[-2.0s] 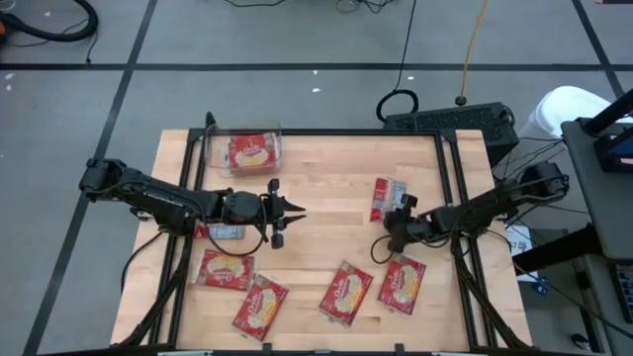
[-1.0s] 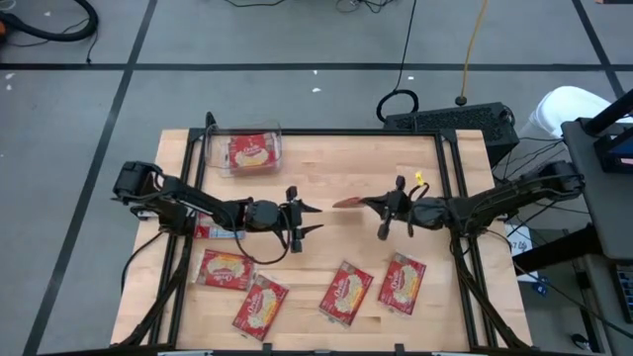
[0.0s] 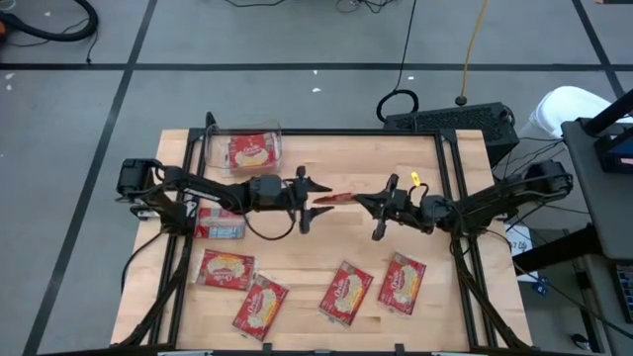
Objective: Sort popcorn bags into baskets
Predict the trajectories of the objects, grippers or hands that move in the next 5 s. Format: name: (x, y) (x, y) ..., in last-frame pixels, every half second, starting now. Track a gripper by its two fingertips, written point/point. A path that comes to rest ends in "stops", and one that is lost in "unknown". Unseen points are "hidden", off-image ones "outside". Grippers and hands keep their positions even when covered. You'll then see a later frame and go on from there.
red popcorn bag: (335, 199) (323, 197) (311, 196) (295, 190) (261, 158) (244, 151) (244, 152) (247, 151) (249, 151) stops
robot's left gripper: (332, 191)/(334, 207) (335, 200)/(335, 205) (323, 203)/(323, 205) (285, 187)/(285, 189) (253, 157)/(253, 159) (244, 145)/(244, 147) (243, 148)/(243, 149) (245, 127)/(247, 137) (245, 130)/(251, 140) (269, 165)/(271, 169) (284, 213)/(284, 218)
robot's right gripper: (355, 196)/(355, 196) (352, 198)/(352, 198) (351, 200)/(353, 196) (351, 206)/(354, 198) (349, 219)/(351, 210) (349, 219)/(351, 210) (350, 220)/(352, 211) (350, 220)/(352, 211) (350, 220)/(352, 211) (353, 224)/(354, 217) (350, 258)/(350, 250)

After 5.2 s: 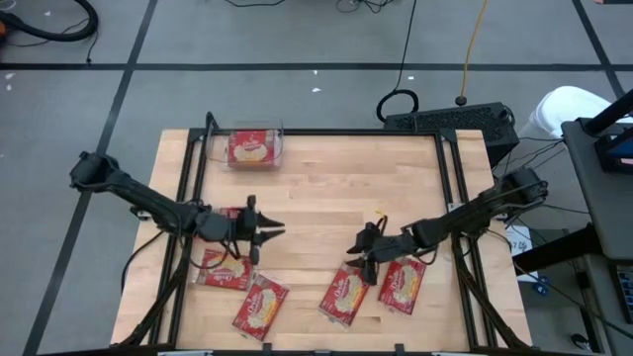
red popcorn bag: (346, 293) (345, 292) (342, 288) (339, 285) (339, 284) (338, 283) (334, 269) (328, 247) (327, 236) (326, 230) (324, 228)
robot's left gripper: (285, 226)/(286, 232) (289, 244)/(290, 249) (291, 242)/(291, 247) (293, 234)/(294, 240) (296, 226)/(297, 231) (296, 226)/(297, 231) (295, 226)/(296, 231) (295, 229)/(296, 235) (299, 217)/(302, 233) (321, 220)/(323, 236) (327, 222)/(327, 225)
robot's right gripper: (345, 262)/(347, 253) (346, 271)/(348, 263) (333, 261)/(333, 261) (332, 243)/(332, 243) (333, 257)/(334, 248) (326, 266)/(327, 256) (320, 253)/(320, 253) (319, 223)/(319, 223) (320, 216)/(320, 216) stops

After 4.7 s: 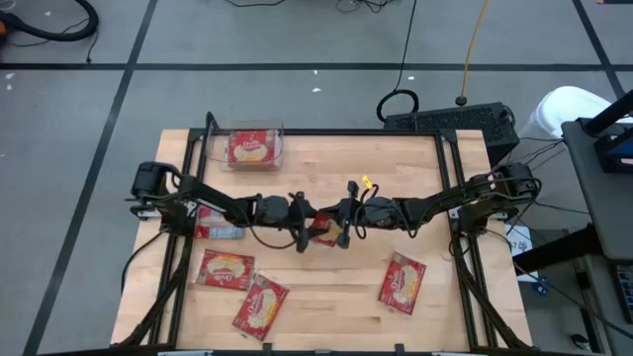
red popcorn bag: (325, 228) (323, 227) (298, 191) (272, 155) (253, 142) (247, 149) stops
robot's left gripper: (327, 218)/(328, 232) (325, 223)/(325, 224) (299, 203)/(299, 205) (270, 152)/(271, 154) (251, 131)/(251, 134) (251, 142)/(252, 145) (250, 140)/(250, 143) (254, 130)/(253, 139) (246, 107)/(250, 120) (267, 149)/(270, 155) (298, 222)/(300, 229)
robot's right gripper: (319, 211)/(319, 211) (321, 206)/(321, 204) (345, 209)/(348, 201) (352, 226)/(353, 218) (354, 233)/(355, 225) (354, 233)/(355, 225) (354, 233)/(355, 224) (354, 233)/(355, 224) (354, 233)/(355, 225) (359, 237)/(361, 230) (376, 250)/(379, 242)

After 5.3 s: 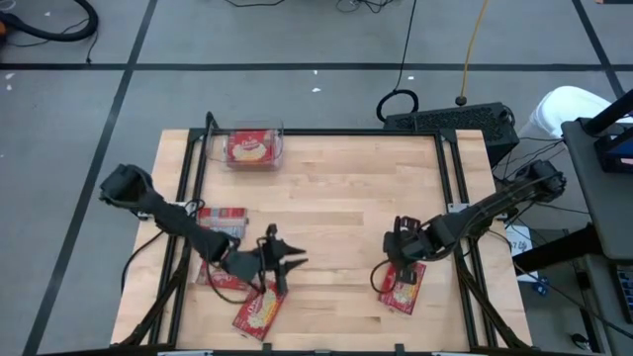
red popcorn bag: (402, 284) (398, 285) (394, 286) (391, 287) (367, 261) (344, 236) (335, 229) (339, 235) stops
robot's left gripper: (307, 252)/(309, 260) (331, 274)/(333, 282) (342, 277)/(344, 286) (346, 264)/(348, 272) (346, 252)/(348, 259) (334, 233)/(336, 240) (329, 216)/(334, 233) (336, 216)/(341, 234) (338, 224)/(340, 230) (334, 227)/(338, 238) (334, 226)/(338, 237)
robot's right gripper: (394, 260)/(395, 249) (403, 268)/(395, 251) (396, 271)/(388, 258) (392, 268)/(391, 267) (368, 251)/(368, 251) (354, 223)/(354, 223) (347, 222)/(347, 222) (347, 225)/(347, 225) (352, 223)/(352, 222) (351, 218)/(354, 209) (353, 230)/(354, 222)

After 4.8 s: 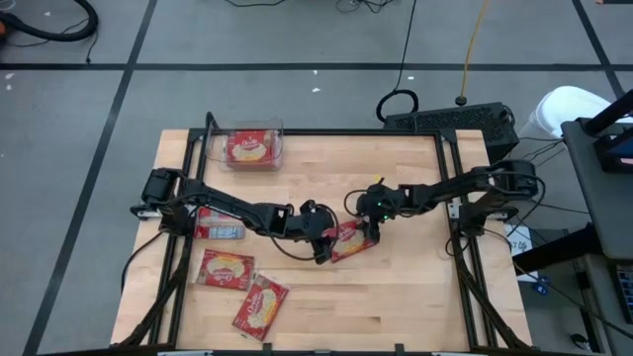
red popcorn bag: (349, 238) (331, 238) (332, 237) (332, 235) (328, 226) (319, 219) (311, 212) (288, 189) (266, 166) (249, 151) (244, 150)
robot's left gripper: (334, 226)/(338, 238) (332, 226)/(335, 236) (333, 224)/(335, 237) (334, 212)/(335, 229) (335, 220)/(335, 228) (333, 219)/(333, 222) (311, 205)/(310, 208) (278, 171)/(278, 174) (263, 148)/(263, 151) (254, 136)/(255, 139) (251, 138)/(252, 141)
robot's right gripper: (353, 227)/(355, 216) (348, 230)/(348, 229) (348, 229)/(348, 229) (344, 226)/(344, 226) (344, 218)/(344, 218) (346, 219)/(349, 214) (358, 229)/(362, 219) (361, 241)/(365, 231) (359, 248)/(362, 239) stops

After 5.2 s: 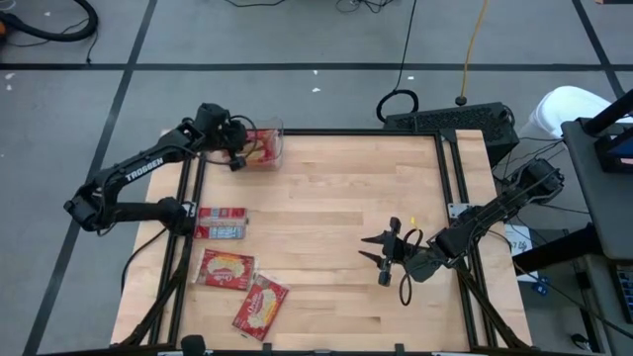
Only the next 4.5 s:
robot's left gripper: (250, 139)/(250, 142) (244, 129)/(248, 139) (256, 145)/(257, 149) (261, 145)/(261, 146) (255, 140)/(256, 140) (245, 141)/(245, 141) (254, 149)/(254, 149) (254, 213)/(254, 213) (269, 232)/(269, 232) (275, 247)/(275, 248)
robot's right gripper: (359, 251)/(361, 241) (359, 251)/(361, 241) (359, 251)/(361, 241) (359, 250)/(361, 241) (359, 250)/(361, 240) (359, 250)/(361, 240) (359, 251)/(361, 241) (359, 251)/(361, 241) (341, 267)/(343, 257) (295, 295)/(296, 284)

